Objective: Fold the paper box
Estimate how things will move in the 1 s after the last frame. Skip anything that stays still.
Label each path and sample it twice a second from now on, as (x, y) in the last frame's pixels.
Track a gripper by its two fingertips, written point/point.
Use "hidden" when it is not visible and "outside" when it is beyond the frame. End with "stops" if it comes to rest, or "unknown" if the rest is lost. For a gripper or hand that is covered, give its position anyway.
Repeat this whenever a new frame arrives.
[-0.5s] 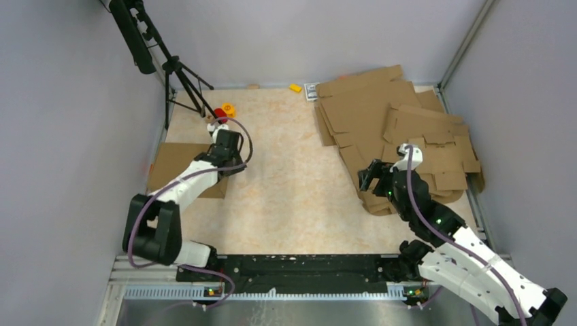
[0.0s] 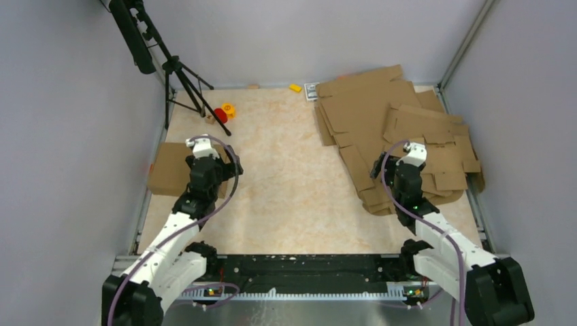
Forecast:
robot's left gripper: (212, 163)/(236, 157) (191, 164)/(215, 157) (194, 156)/(217, 151)
robot's right gripper: (377, 161)/(400, 167) (398, 158)/(423, 166) (392, 155)/(417, 160)

